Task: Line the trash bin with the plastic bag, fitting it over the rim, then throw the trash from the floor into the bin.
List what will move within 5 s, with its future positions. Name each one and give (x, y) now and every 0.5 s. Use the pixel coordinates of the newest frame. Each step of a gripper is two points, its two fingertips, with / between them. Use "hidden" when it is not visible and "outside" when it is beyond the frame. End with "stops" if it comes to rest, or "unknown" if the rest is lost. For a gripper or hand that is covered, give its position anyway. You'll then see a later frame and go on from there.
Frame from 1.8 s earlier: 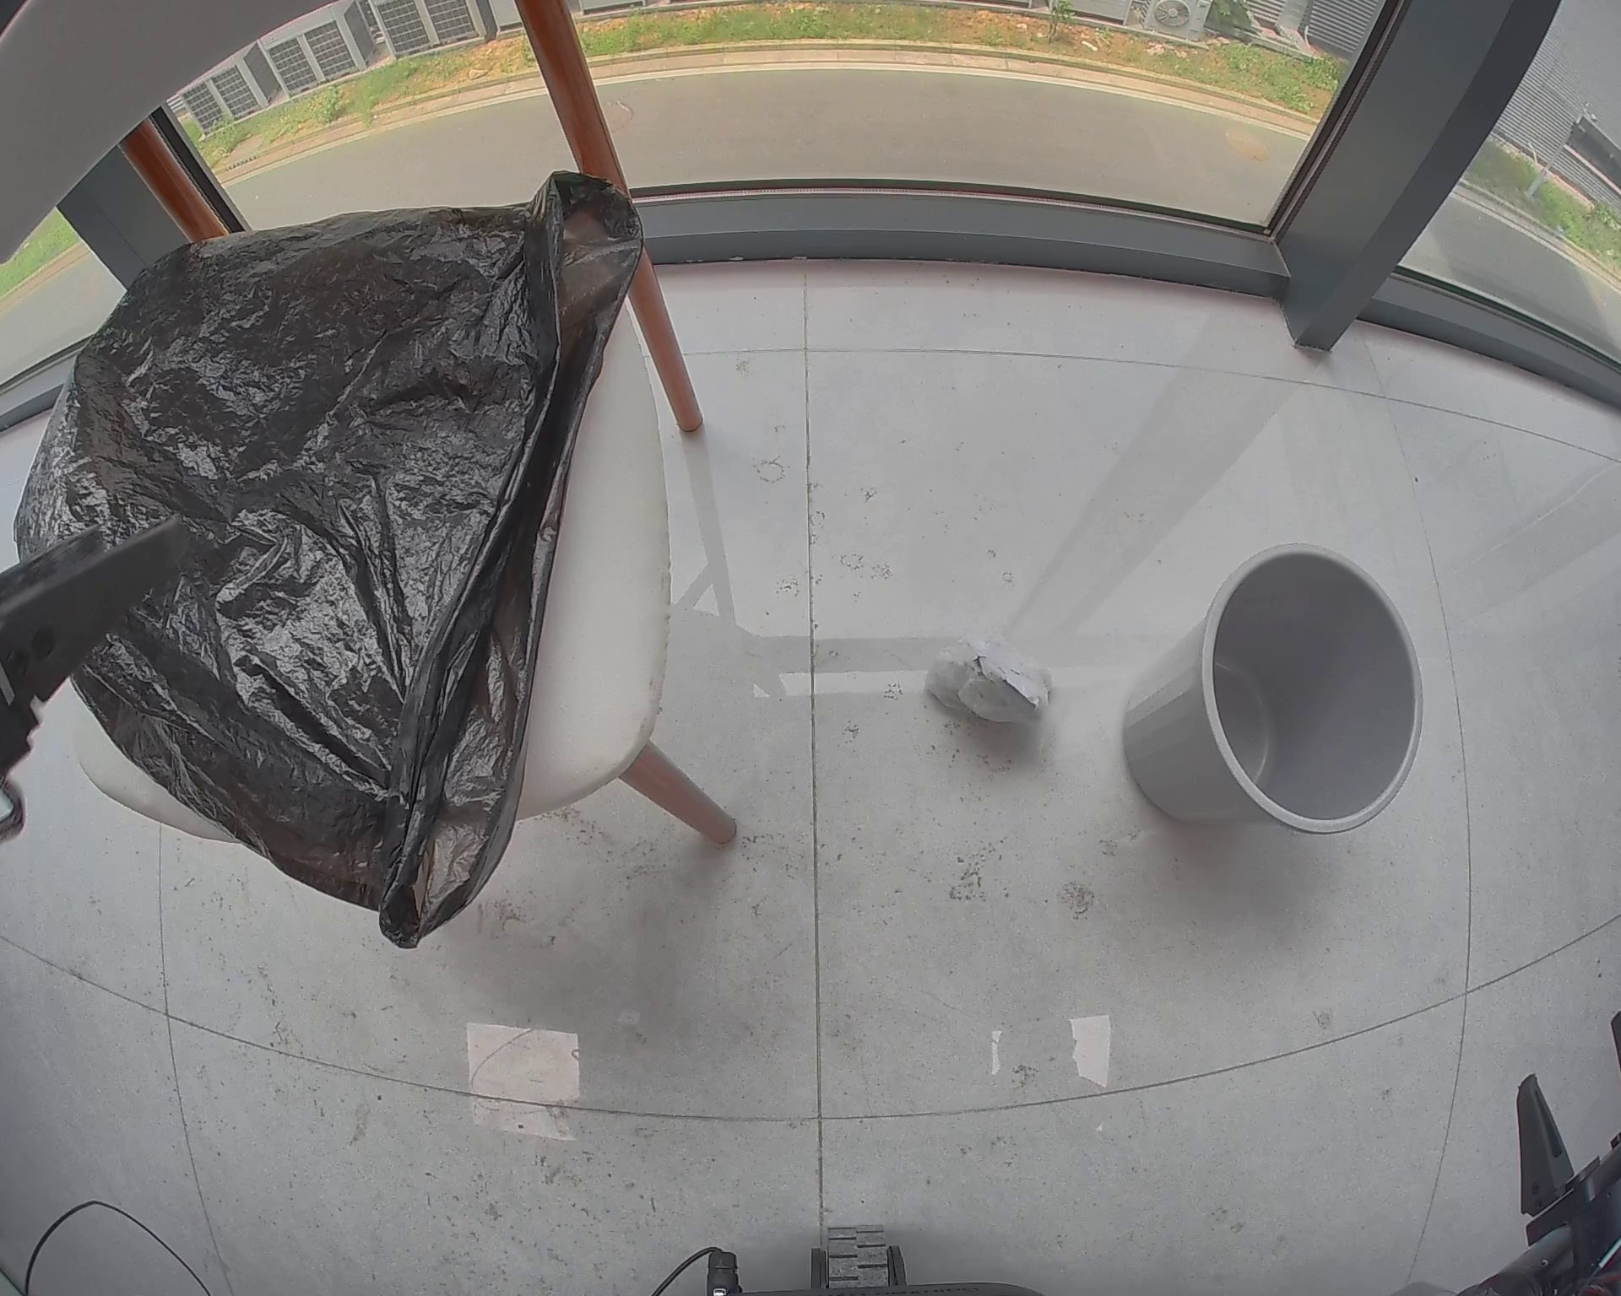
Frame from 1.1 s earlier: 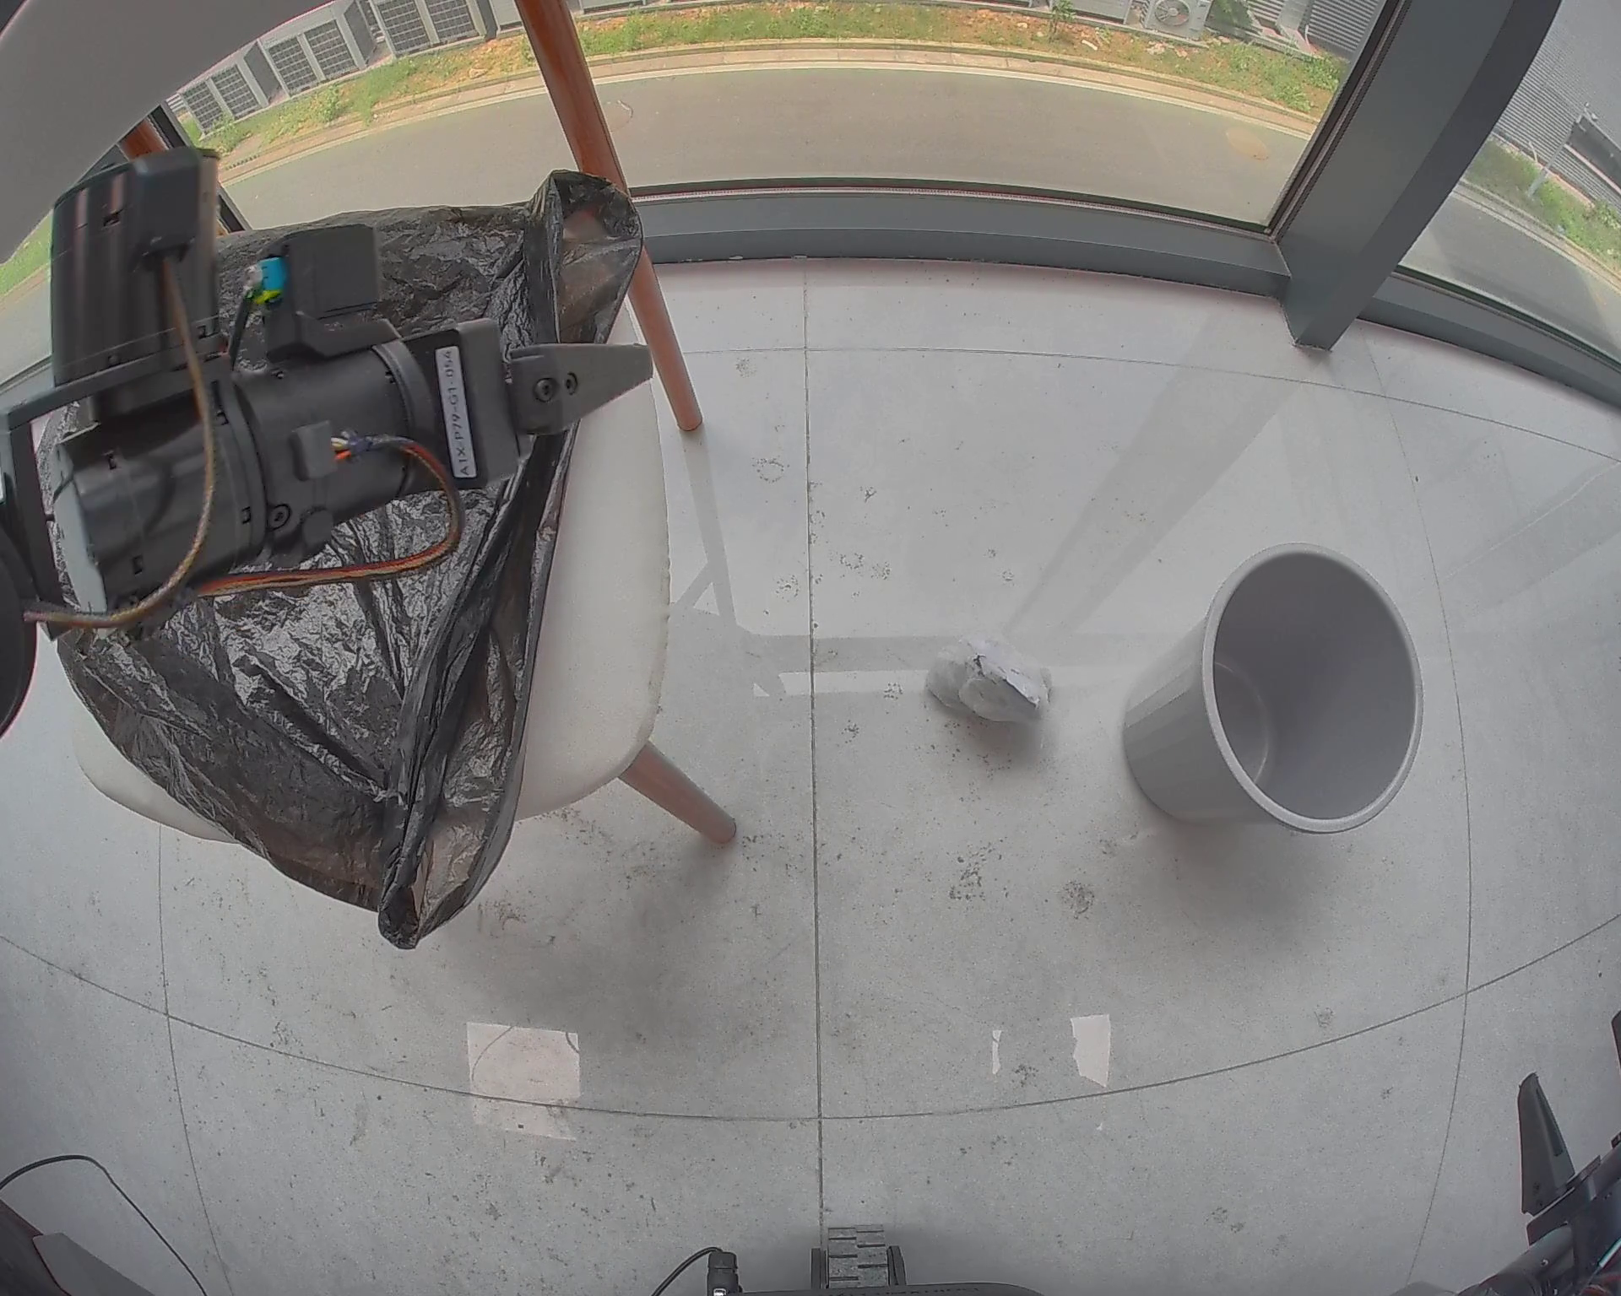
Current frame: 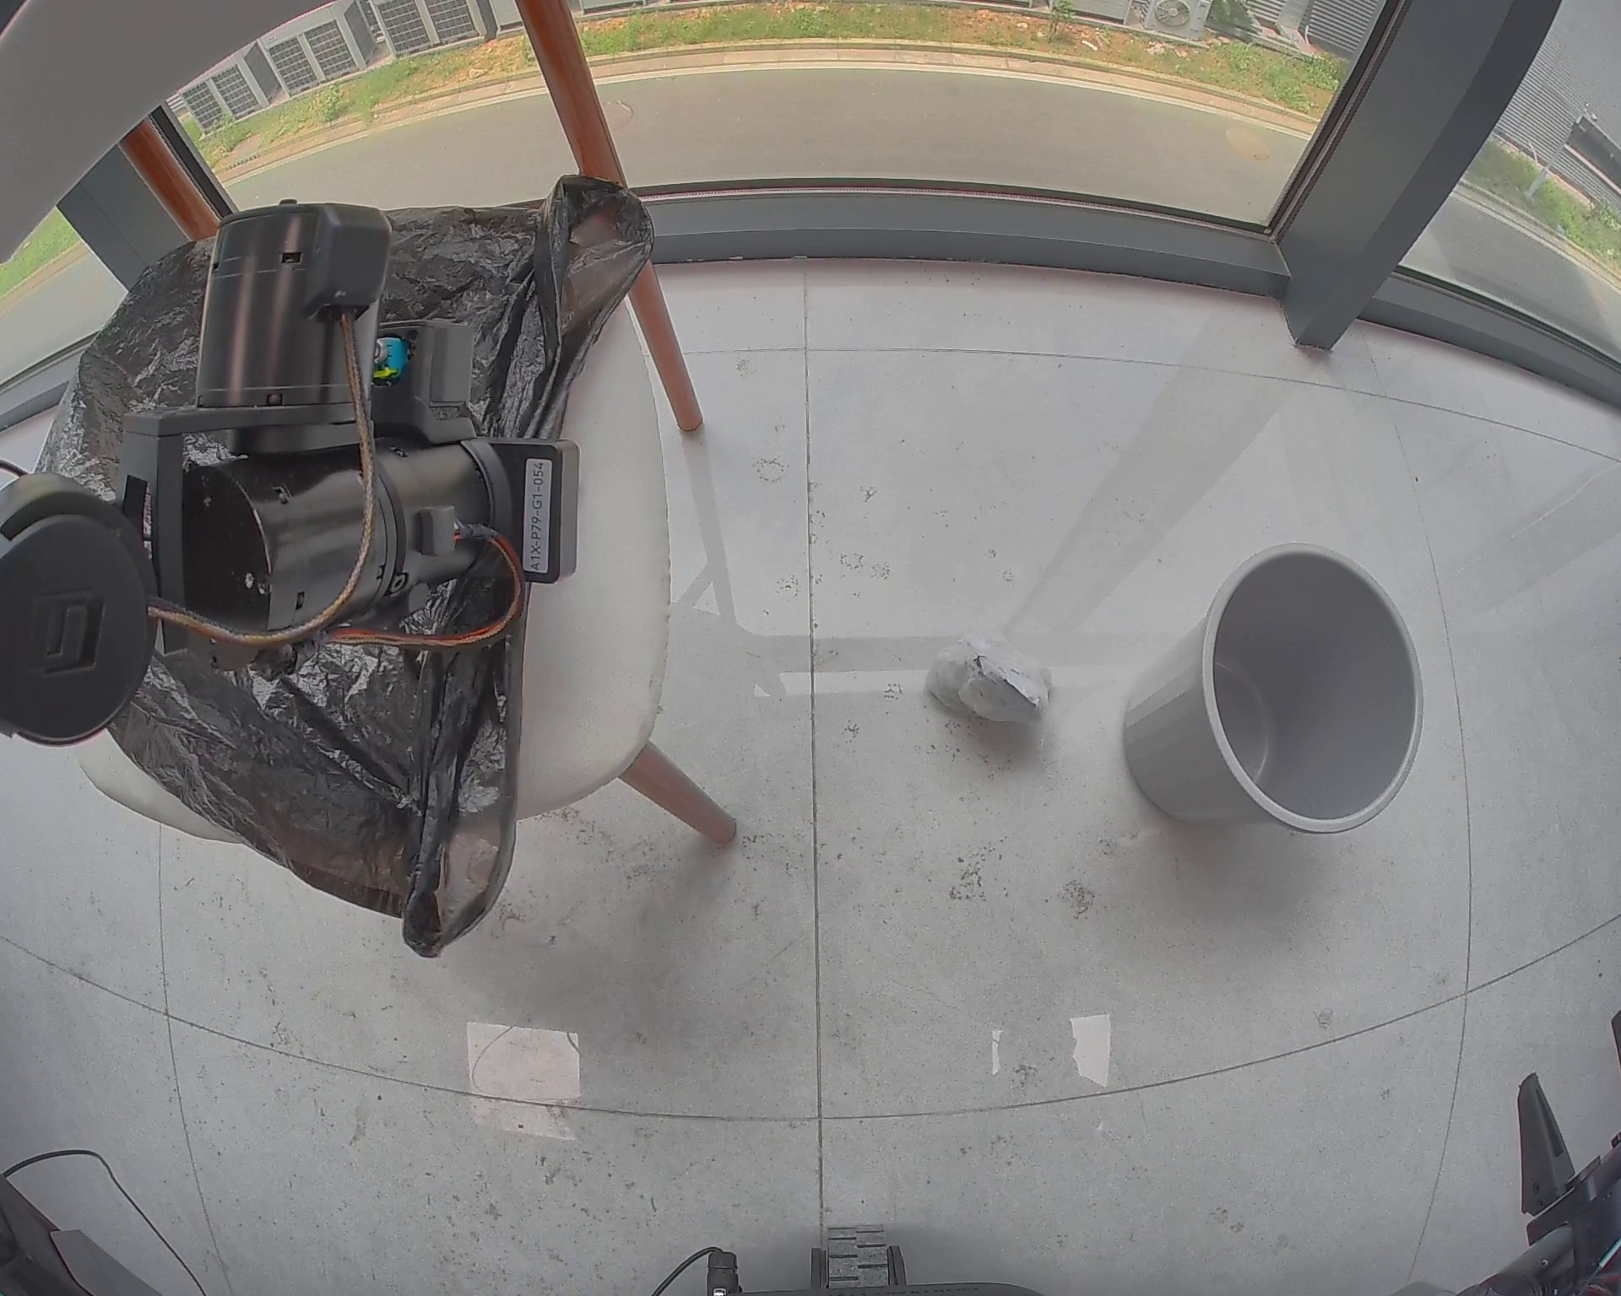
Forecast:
black plastic bag: (334, 544) (299, 528) (263, 511) (351, 519) (512, 550) (689, 608) (883, 627) (965, 720) (929, 766) (903, 772) (885, 772)
robot's left gripper: (531, 490)/(568, 492) (530, 472)/(539, 472) (423, 380)/(427, 373) (513, 314)/(514, 303) (757, 199)/(756, 180) (996, 288)/(999, 265) (1122, 299)/(1126, 283) (1143, 542)/(1148, 535) (1016, 715)/(1019, 711) (874, 628)/(877, 623) (872, 632)/(875, 627)

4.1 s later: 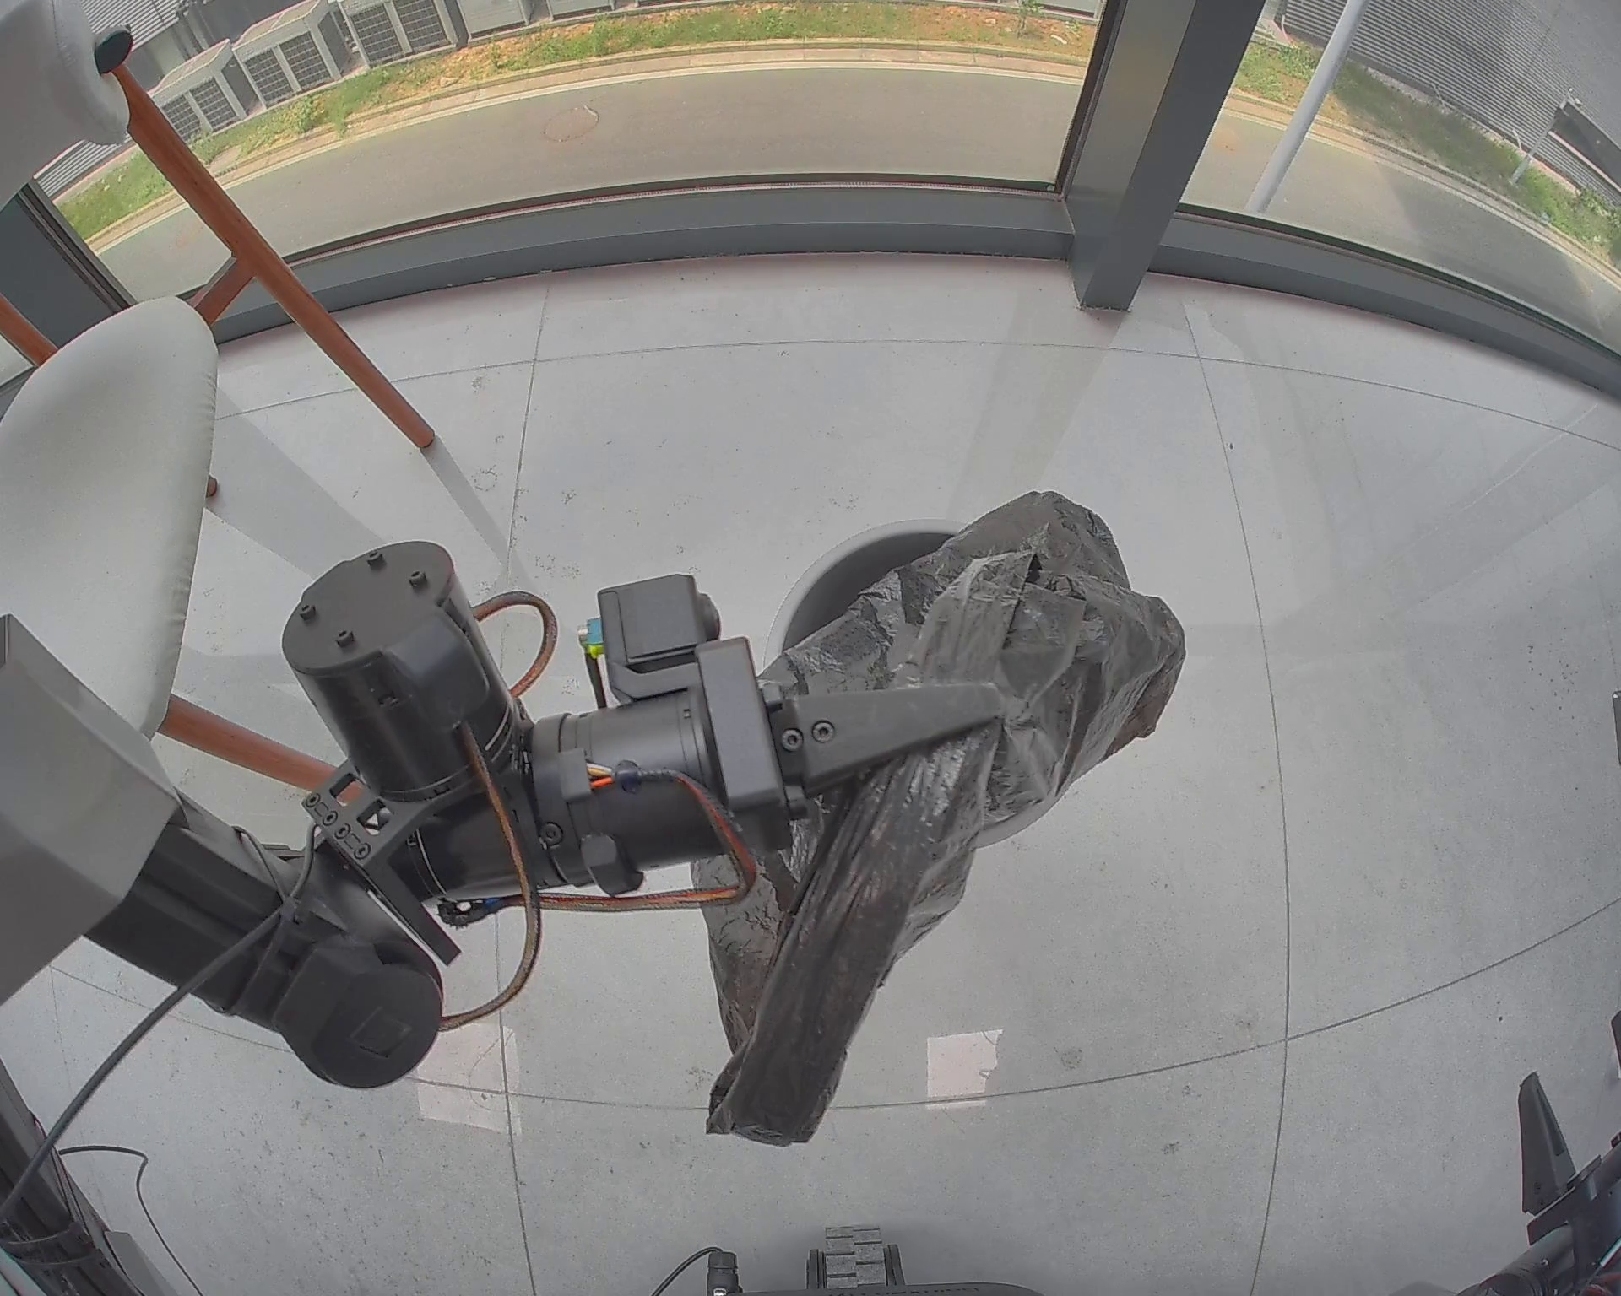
black plastic bag: (917, 772) (899, 772) (881, 772) (875, 810) (876, 873) (864, 893) (856, 873) (846, 849) (823, 815) stops
robot's left gripper: (980, 701)/(982, 697) (870, 617)/(872, 611) (875, 637)/(877, 632) (879, 643)/(881, 639) (955, 754)/(960, 753) (991, 847)/(999, 853) (970, 907)/(974, 919) (942, 886)/(940, 898) (932, 929)/(928, 940) (931, 945)/(927, 957) (926, 945)/(922, 957)
robot's right gripper: (1530, 1078)/(1615, 1023) (1529, 1079)/(1614, 1023) (1529, 1079)/(1614, 1023) (1529, 1079)/(1614, 1023) (1529, 1078)/(1614, 1023) (1529, 1079)/(1614, 1023) (1600, 995)/outside (1455, 889)/(1475, 918) (1109, 861)/(1228, 919) (1046, 870)/(1175, 922) (1047, 903)/(1174, 937)

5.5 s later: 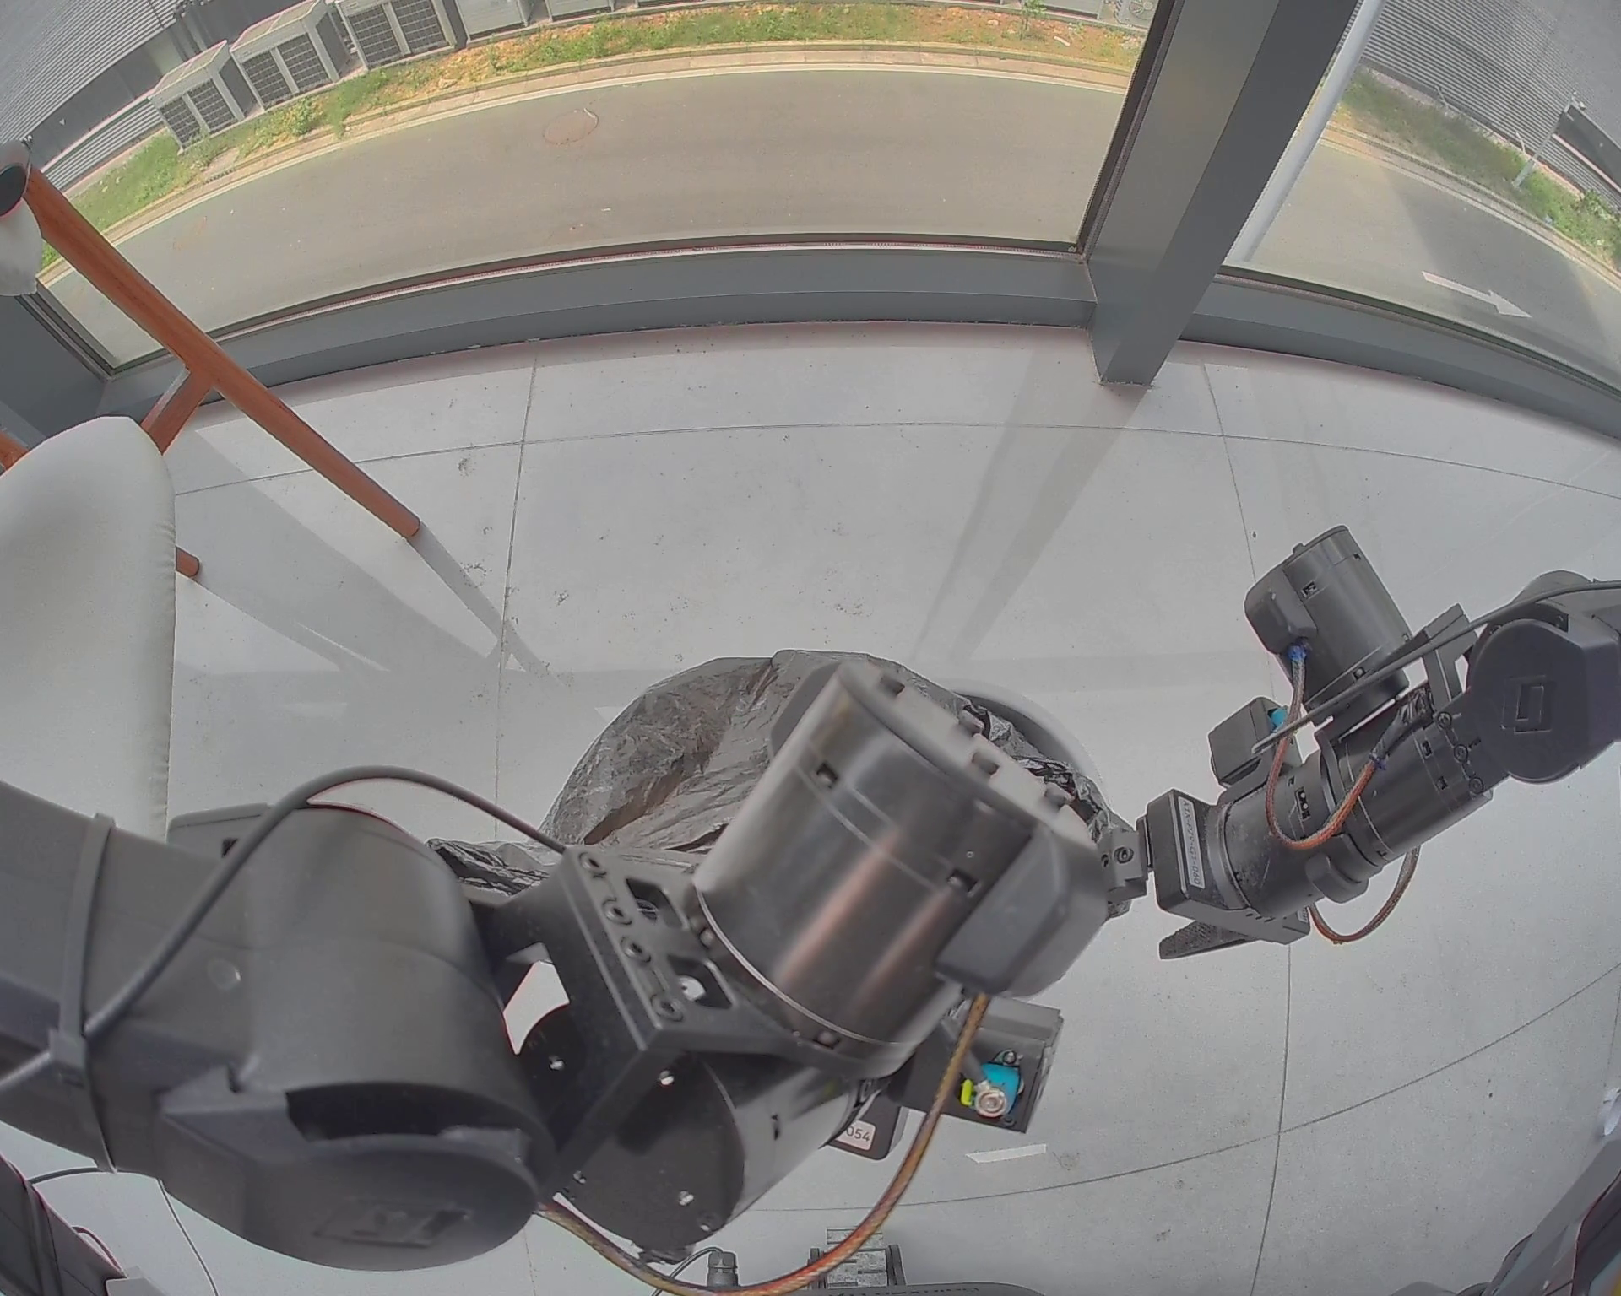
black plastic bag: (821, 823) (831, 825) (852, 851) (856, 858) (907, 840) (948, 860) (978, 878) (985, 882) (983, 879) (995, 875) (1000, 872)
robot's left gripper: (928, 947)/(926, 959) (919, 915)/(920, 927) (912, 945)/(914, 957) (897, 954)/(899, 965) (961, 940)/(964, 950) (1082, 978)/(1085, 987) (1056, 946)/(1122, 1083) (1075, 943)/(1148, 1069) (1086, 929)/(1143, 1013) (1093, 904)/(1098, 910) (1039, 704)/(1045, 710)
robot's right gripper: (1038, 923)/(1165, 952) (1106, 881)/(1112, 882) (1082, 841)/(1087, 841) (1012, 844)/(1016, 844) (1113, 751)/(1117, 752) (1192, 827)/(1196, 827) (1219, 828)/(1223, 828) (1219, 848)/(1222, 849) (1219, 828)/(1222, 828) (1222, 819)/(1225, 819) (1218, 813)/(1222, 814)

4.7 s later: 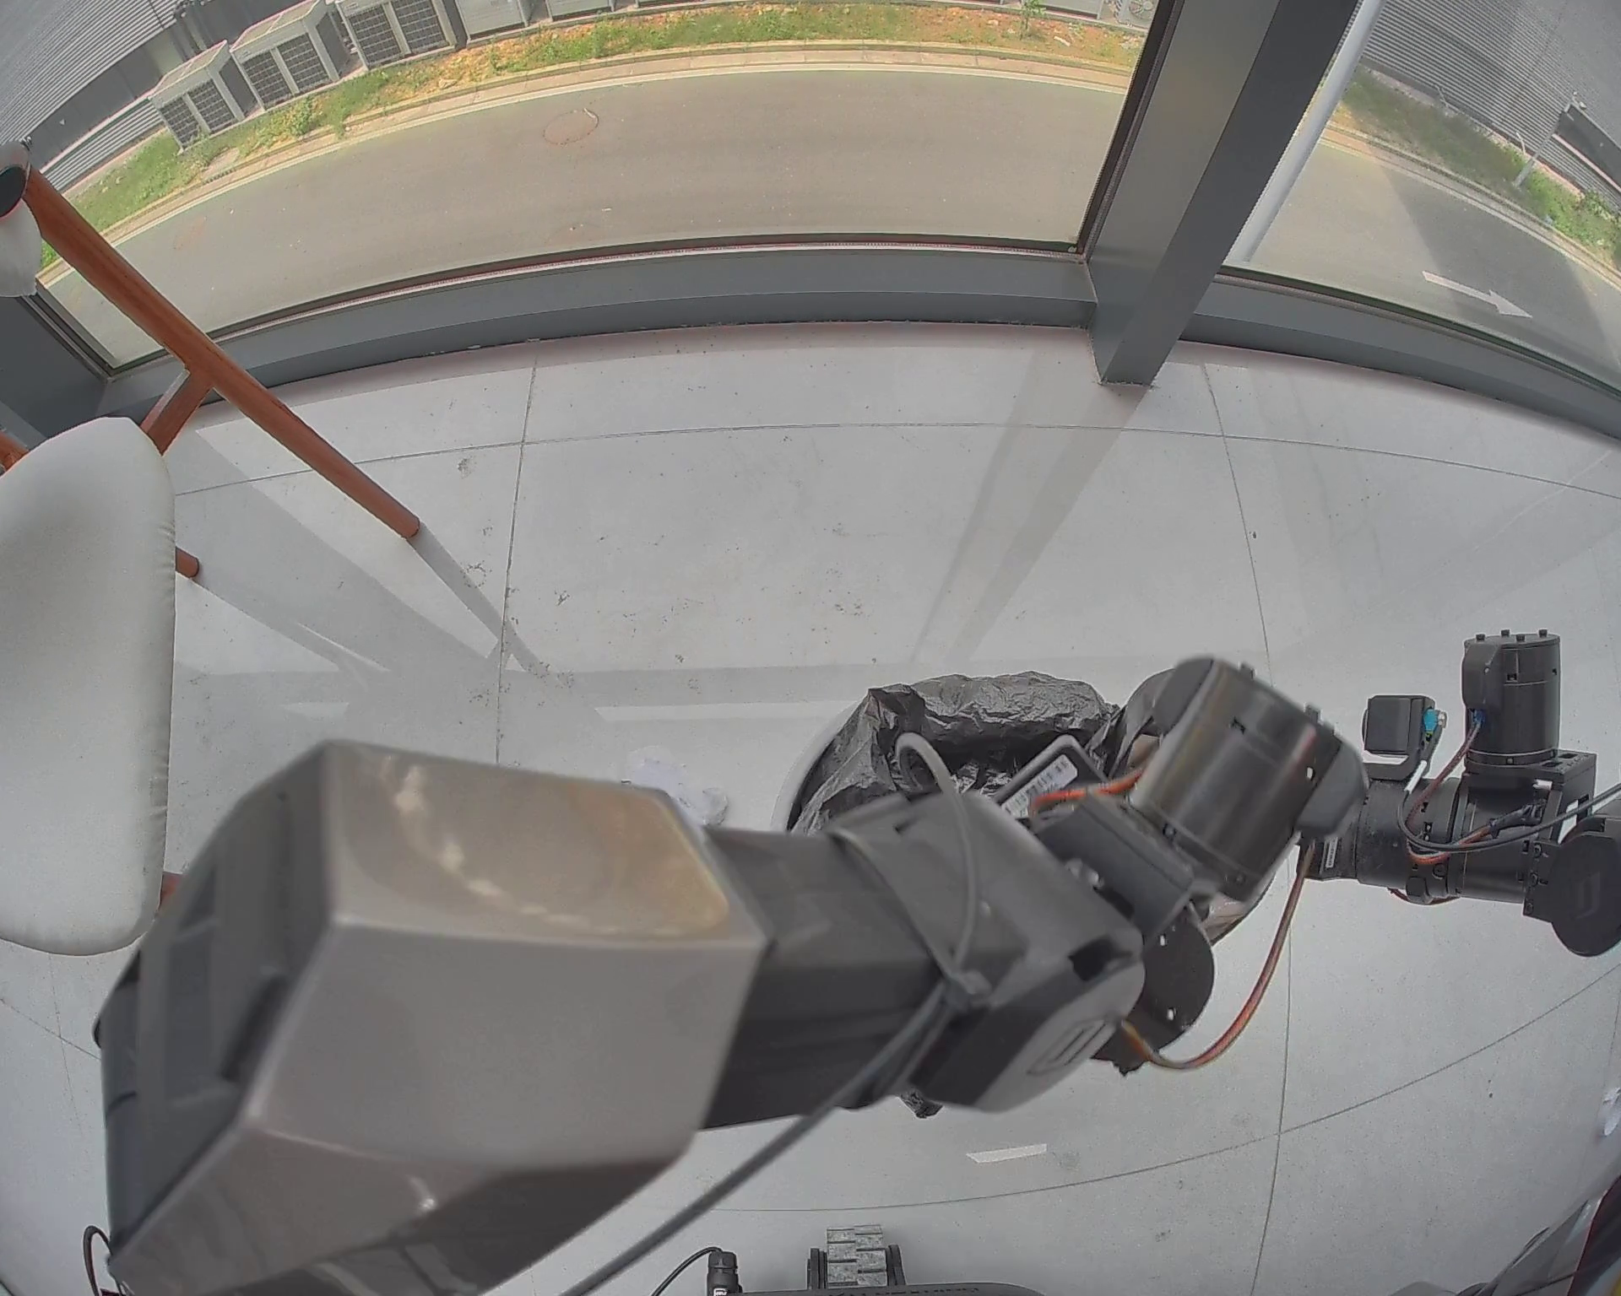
black plastic bag: (1000, 873) (999, 871) (998, 869) (1000, 866) (1003, 862) (1004, 858) (1005, 847) (1003, 815) (985, 804) (967, 793) (952, 783)
robot's left gripper: (1084, 818)/(1089, 825) (997, 666)/(1004, 672) (1124, 891)/(1170, 923) (1065, 901)/(1192, 994) (1003, 864)/(1128, 948) (986, 859)/(1095, 931) (1041, 878)/(1047, 882) (952, 675)/(959, 679) (875, 610)/(883, 612) (858, 601)/(866, 603) (839, 612)/(846, 614)
robot's right gripper: (1223, 816)/(1226, 816) (1211, 815)/(1214, 815) (1211, 817)/(1214, 817) (1210, 818)/(1213, 818) (1214, 817)/(1217, 817) (1214, 814)/(1217, 814) (1220, 807)/(1223, 807) (1223, 759)/(1226, 759) (1184, 694)/(1188, 695) (1147, 666)/(1180, 673) (1145, 801)/(1222, 808)

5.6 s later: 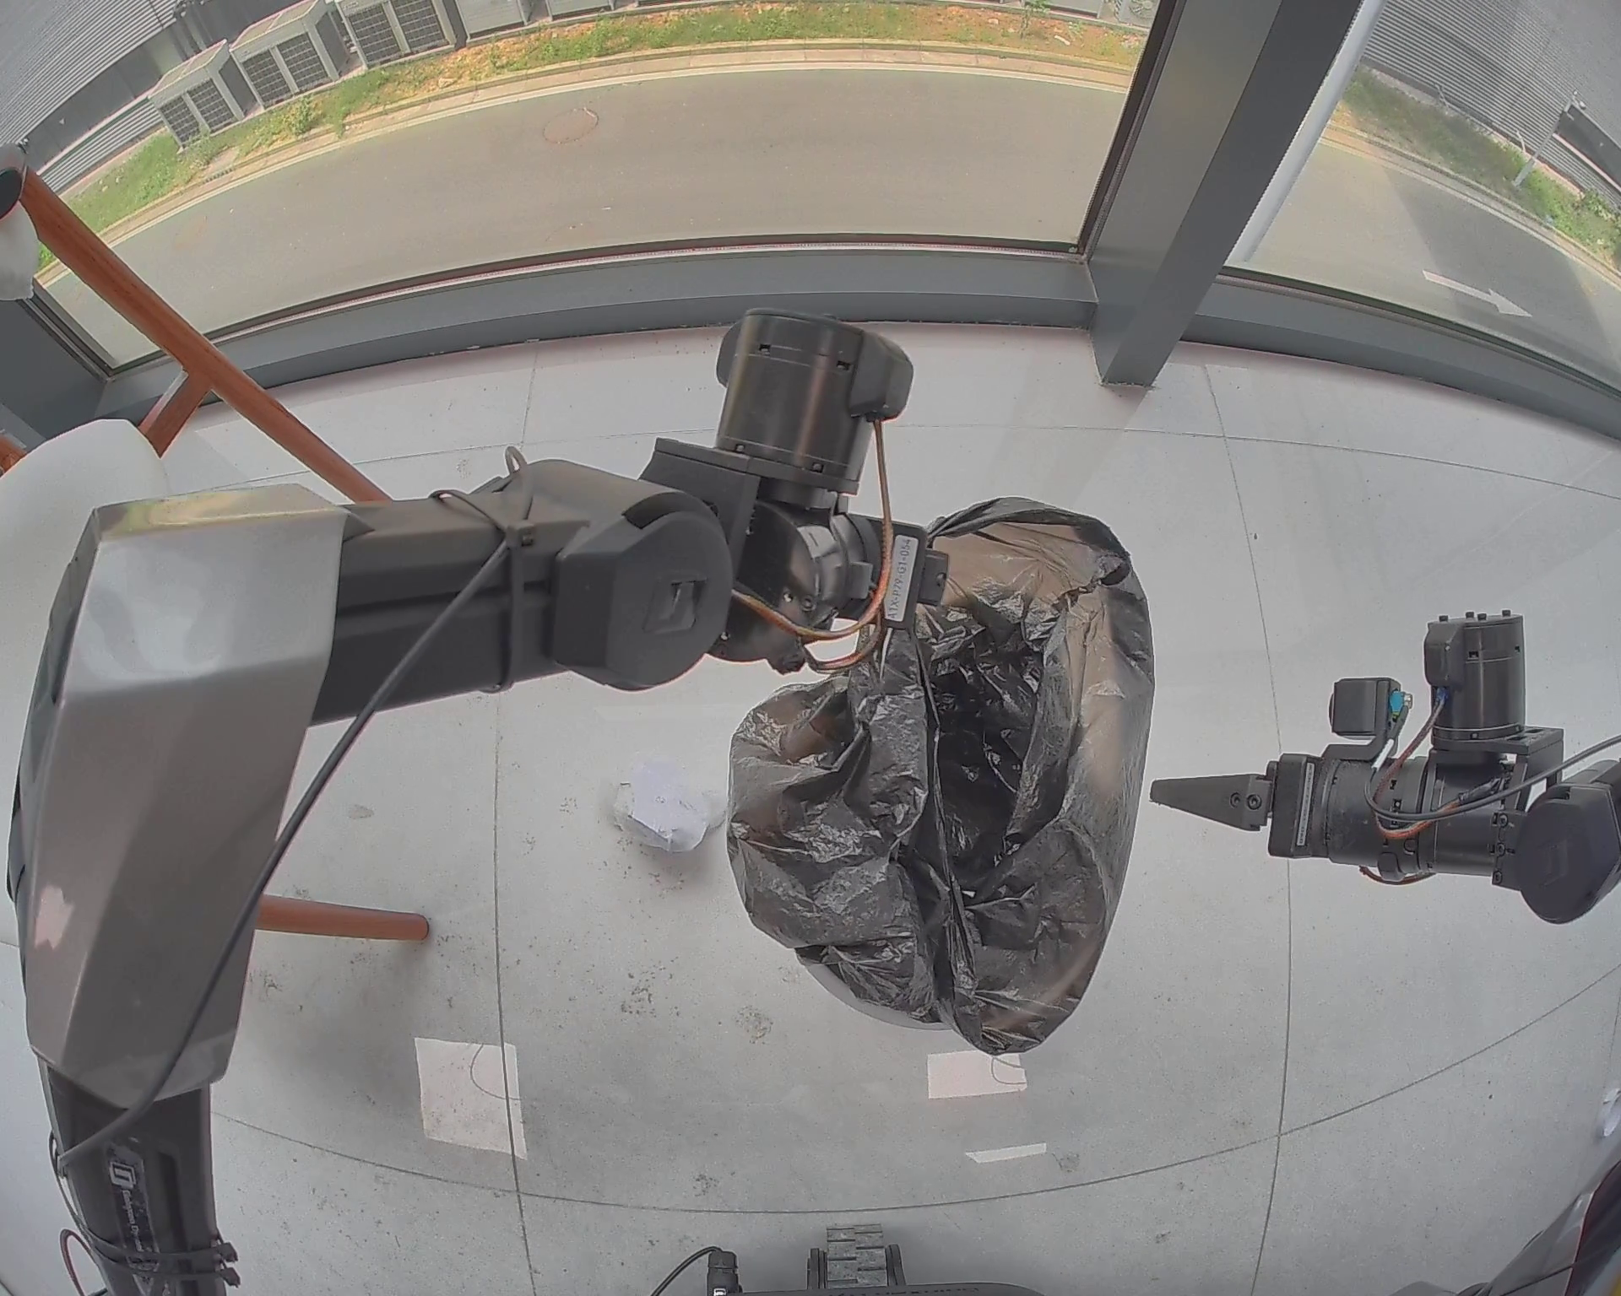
black plastic bag: (947, 775) (950, 792) (950, 792) (950, 792) (958, 802) (969, 815) (978, 826) stops
robot's left gripper: (763, 538)/(918, 567) (797, 638)/(975, 683) (725, 770)/(906, 806) (735, 785)/(835, 808) (805, 813)/(812, 815) (932, 826)/(937, 828) (901, 897)/(905, 898) (854, 834)/(859, 835) (902, 734)/(909, 735) (962, 775)/(1093, 808) (994, 796)/(1148, 819)
robot's right gripper: (1153, 798)/(1230, 806) (1157, 810)/(1234, 817) (1161, 816)/(1237, 821) (1161, 838)/(1237, 843) (1161, 845)/(1237, 849) (1165, 848)/(1241, 852) (1167, 855)/(1243, 859) (1168, 864)/(1244, 867) stops

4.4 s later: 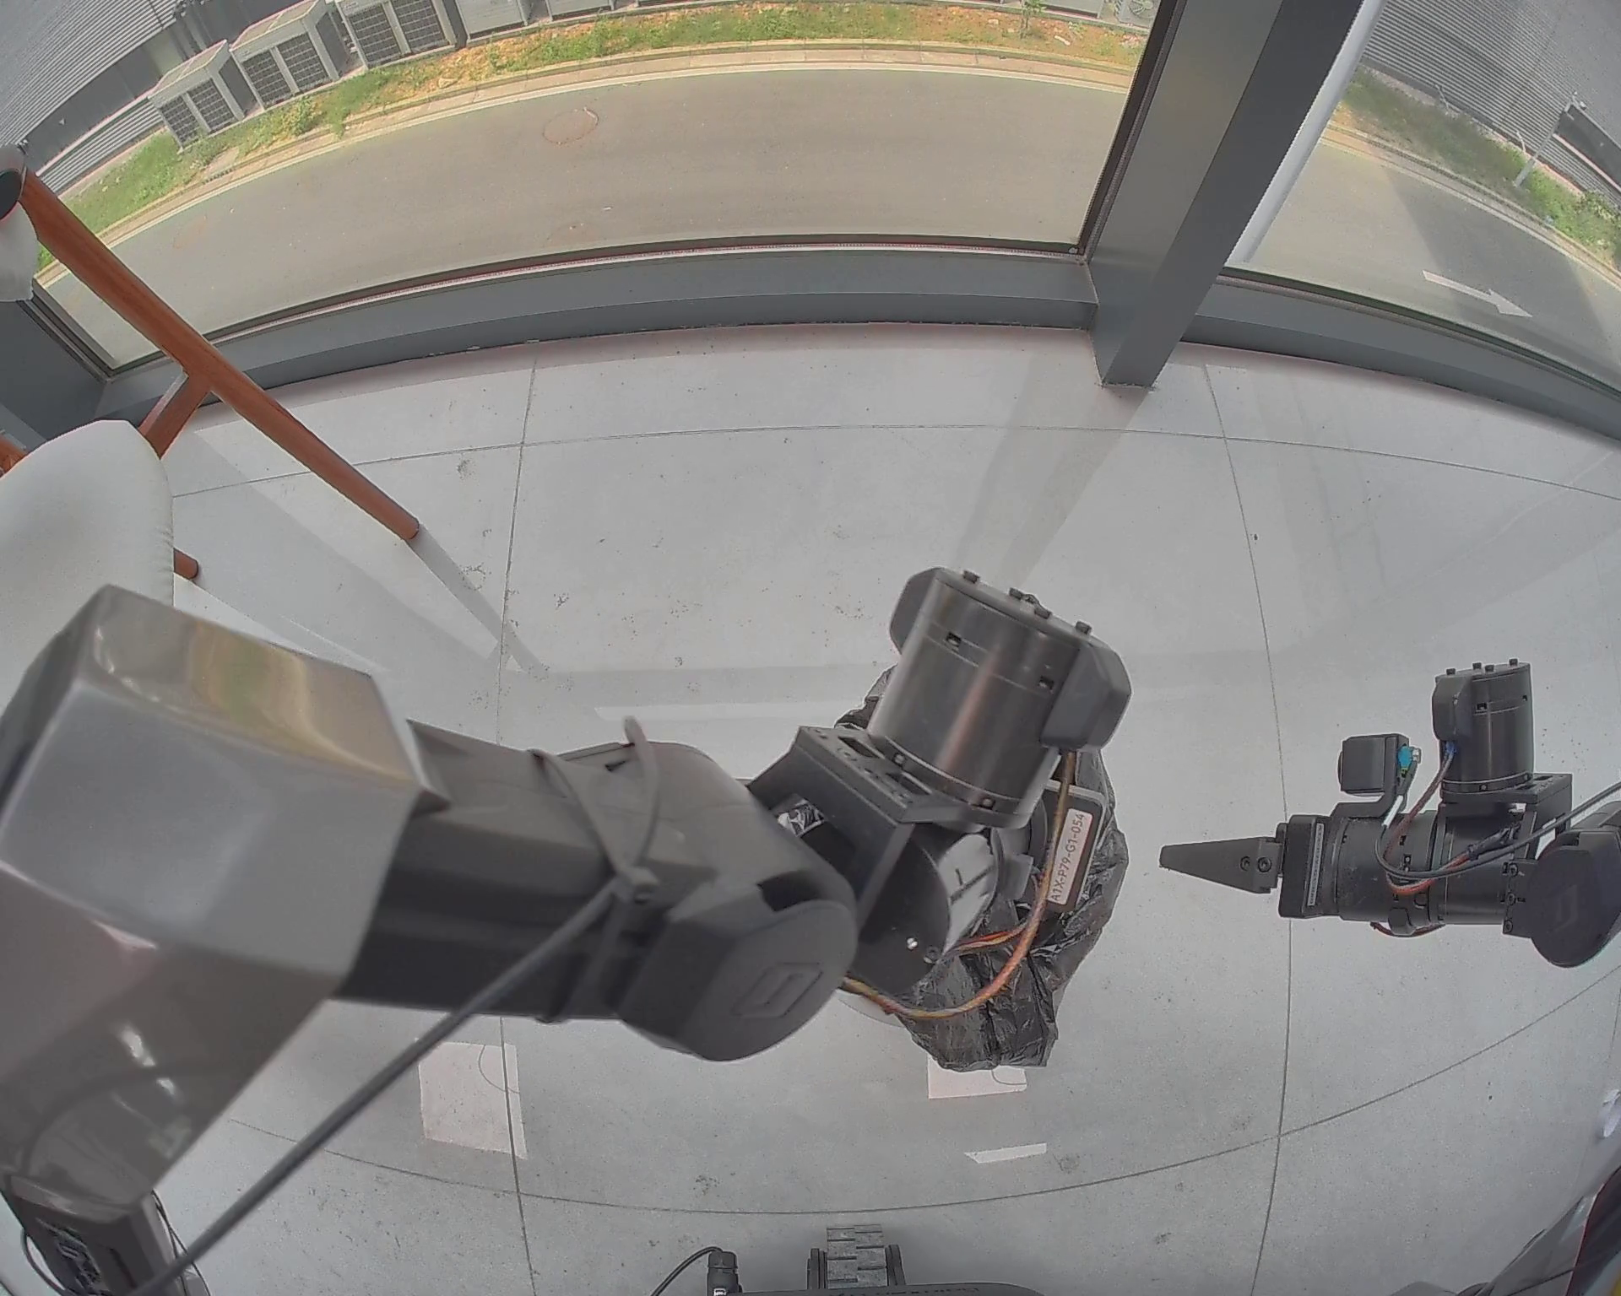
black plastic bag: (973, 830) (970, 830) (967, 830) (965, 830) (967, 829) (968, 828) (968, 828) (968, 826) (957, 824) (929, 833) (927, 861)
robot's left gripper: (978, 783)/(1048, 802) (982, 787)/(1136, 815) (1010, 830)/(1162, 855) (939, 873)/(1082, 902) (913, 825)/(1057, 847) (894, 818)/(1034, 835) (892, 813)/(1030, 828) (953, 832)/(959, 833) (904, 735)/(912, 735) (753, 864)/(760, 865) (718, 946)/(725, 948)
robot's right gripper: (1164, 863)/(1240, 866) (1165, 871)/(1242, 874) (1166, 877)/(1242, 879) (1166, 873)/(1242, 876) (1181, 825)/(1255, 831) (1189, 823)/(1262, 830) (1191, 821)/(1264, 829) (1191, 822)/(1264, 830) (1196, 818)/(1269, 827) (1194, 818)/(1267, 826) (1180, 850)/(1254, 853)

